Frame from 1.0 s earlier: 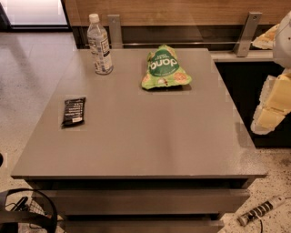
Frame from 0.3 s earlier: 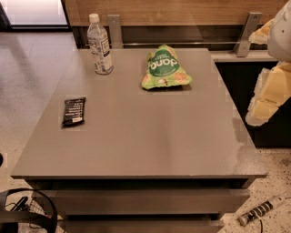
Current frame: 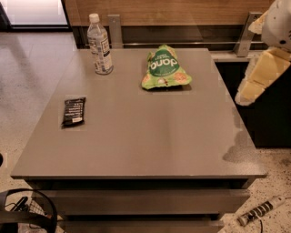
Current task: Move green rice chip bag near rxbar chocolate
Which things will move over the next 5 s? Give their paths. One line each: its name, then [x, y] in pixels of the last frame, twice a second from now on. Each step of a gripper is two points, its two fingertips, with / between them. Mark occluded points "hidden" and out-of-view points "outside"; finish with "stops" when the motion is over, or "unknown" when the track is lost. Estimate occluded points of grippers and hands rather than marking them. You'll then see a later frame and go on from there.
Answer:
robot gripper: [241, 103]/[249, 28] [215, 71]/[236, 25] [186, 54]/[209, 24] [163, 46]/[184, 22] [156, 50]/[175, 28] [153, 58]/[171, 38] [151, 63]/[168, 45] [144, 72]/[164, 53] [143, 79]/[163, 60] [145, 80]/[158, 65] [145, 80]/[157, 67]

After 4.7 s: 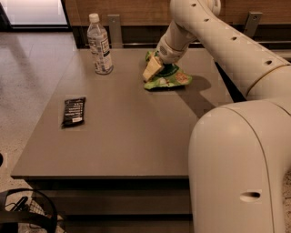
green rice chip bag: [165, 69] [165, 69] [165, 69] [165, 69] [165, 69] [165, 69] [166, 68] [174, 59] [178, 55] [174, 59] [155, 75]
robot gripper: [145, 80]/[157, 66] [145, 80]/[157, 67] [145, 80]/[156, 67] [145, 80]/[156, 67] [145, 80]/[156, 67] [145, 80]/[156, 67] [146, 79]/[157, 66] [153, 70]/[165, 56] [156, 68]/[168, 52] [153, 75]/[163, 57] [140, 94]/[146, 73]

